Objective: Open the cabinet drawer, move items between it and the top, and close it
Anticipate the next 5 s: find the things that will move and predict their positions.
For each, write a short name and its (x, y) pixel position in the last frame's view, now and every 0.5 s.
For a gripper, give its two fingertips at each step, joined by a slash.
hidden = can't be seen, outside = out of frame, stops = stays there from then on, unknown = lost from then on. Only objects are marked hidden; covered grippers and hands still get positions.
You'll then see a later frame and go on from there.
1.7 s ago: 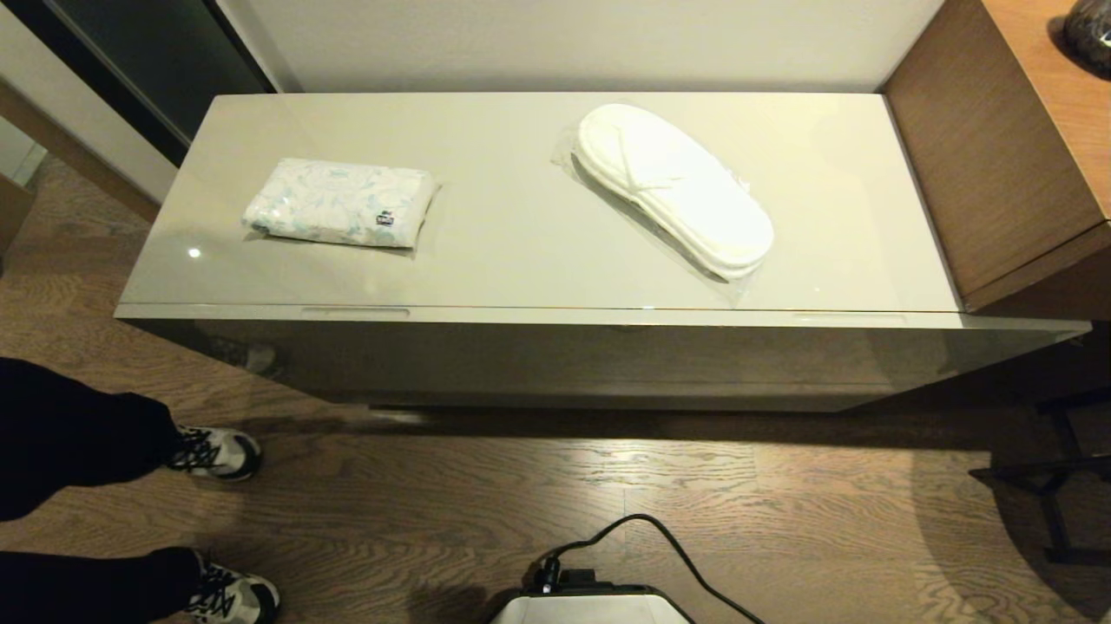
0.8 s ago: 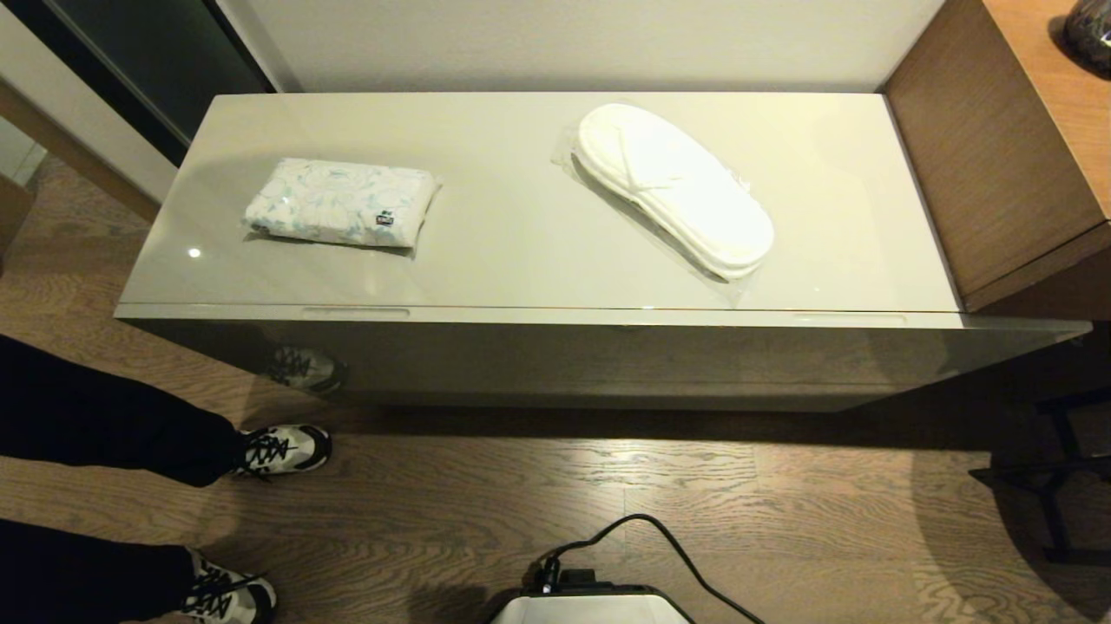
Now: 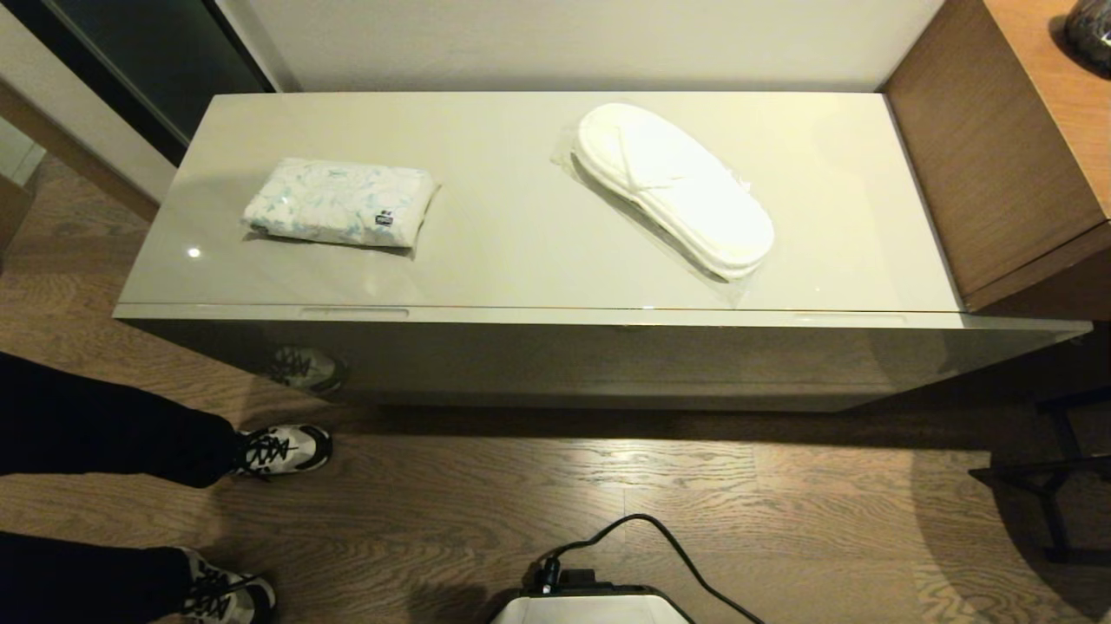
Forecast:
cream cabinet drawer: (594, 359) (594, 359) (594, 359) (594, 359) (594, 359) (594, 359) (594, 359) (594, 372) (594, 400) (594, 428) (594, 433)
robot's left gripper: outside (163, 207)/(167, 204) (276, 384)/(279, 382) (315, 367)/(319, 366) (332, 350)/(336, 349) (348, 317)/(351, 316) (355, 327)/(358, 326) (347, 369)/(350, 369) (310, 486)/(314, 487) (314, 458)/(318, 457) (277, 440)/(280, 438)

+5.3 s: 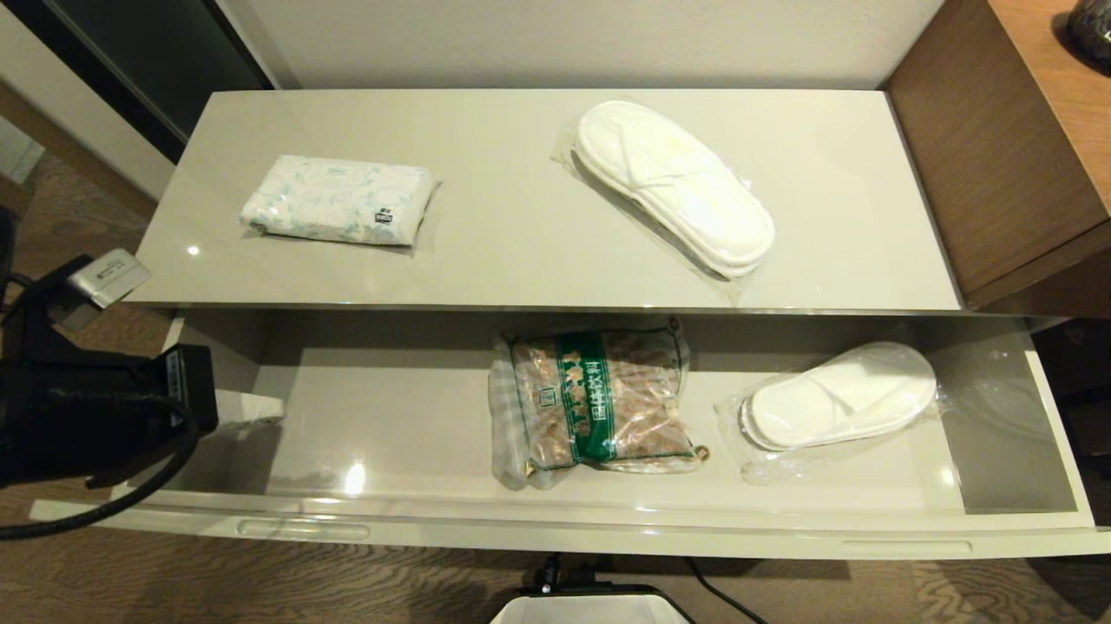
white and blue tissue pack: (342, 203) (342, 203) (342, 203) (342, 203) (342, 203) (344, 200) (348, 198) (340, 222) (329, 256) (319, 291) (343, 343)
robot's left gripper: (273, 415)/(277, 413) (205, 381)/(210, 379) (293, 236)/(296, 233) (320, 248)/(349, 222) (299, 224)/(348, 172) (301, 248)/(358, 193) (323, 246)/(371, 198) (343, 240)/(364, 219) (344, 274)/(359, 260) (283, 313)/(301, 296) (272, 418)/(293, 402)

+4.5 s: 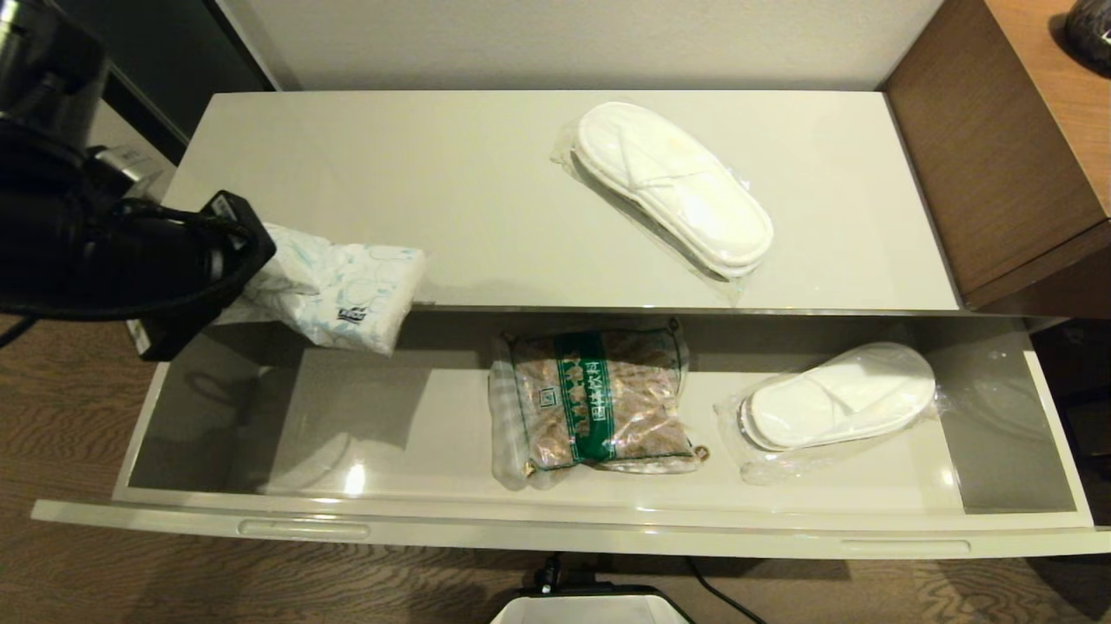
white and blue tissue pack: (318, 288) (341, 340) (365, 392) (380, 411) (395, 424) (406, 435) stops
robot's left gripper: (290, 310)/(308, 292) (265, 419)/(287, 403) (344, 413)/(361, 399) (386, 413)/(400, 402) (398, 426)/(416, 413) (374, 417)/(425, 381) (304, 411)/(381, 361) (311, 383)/(316, 380) (211, 440)/(215, 438) outside outside

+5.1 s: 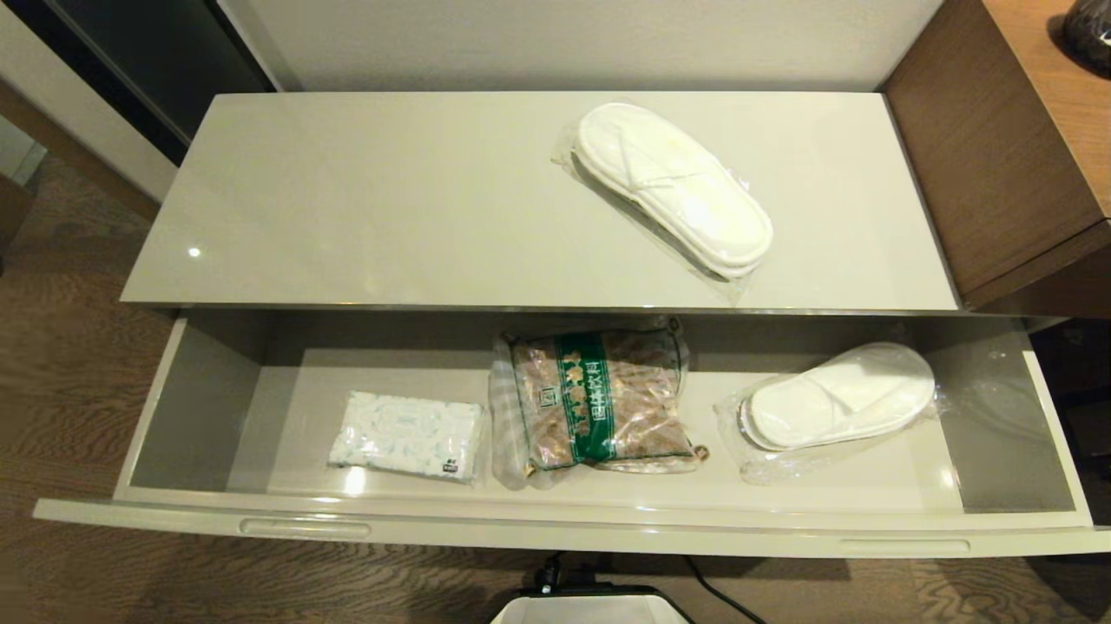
robot's right gripper: outside outside outside outside outside outside outside (998, 152)/(1001, 152) (738, 191)/(745, 188) (687, 233)/(747, 203) (675, 224)/(751, 195)

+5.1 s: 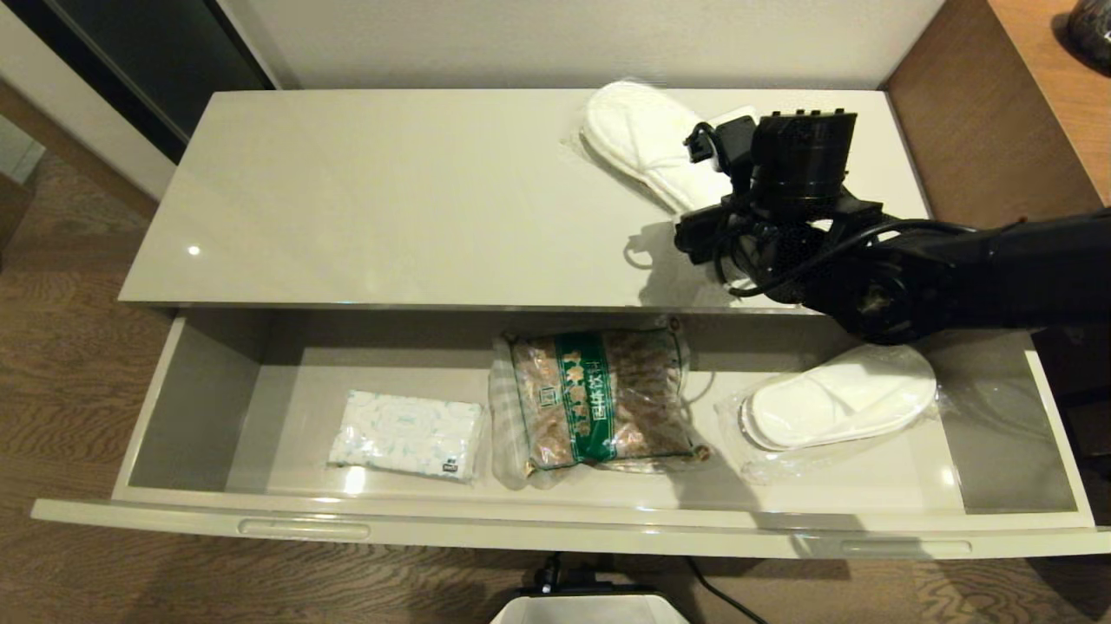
wrapped white slippers: (679, 173) (717, 146) (756, 119) (804, 143) (873, 272) (942, 401) (836, 413) (763, 406) (720, 393) (705, 388) (708, 387)
robot's right gripper: (674, 222)/(751, 194) (674, 234)/(729, 216) (707, 217)/(736, 208) (842, 160)/(864, 155) outside (1109, 483)/outside (949, 511)/(956, 490) (806, 446)/(814, 431) (759, 432)/(767, 421) (744, 408)/(754, 398) (759, 406)/(778, 387)

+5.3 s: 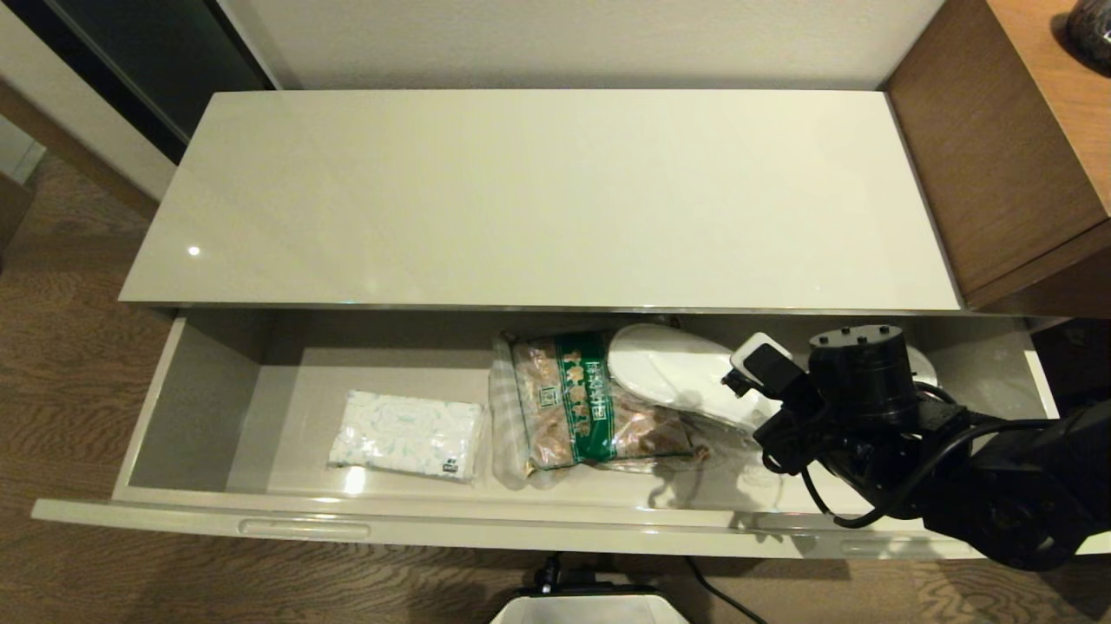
robot's right gripper: (754, 417)/(791, 381) (778, 376)/(847, 327) (1001, 196)/(1020, 190) outside (1088, 317)/(1092, 317) (1014, 485)/(1018, 486) (894, 568)/(898, 569) (842, 621)/(846, 622) (838, 585)/(841, 586) (859, 593)/(862, 595) (931, 577)/(934, 578)

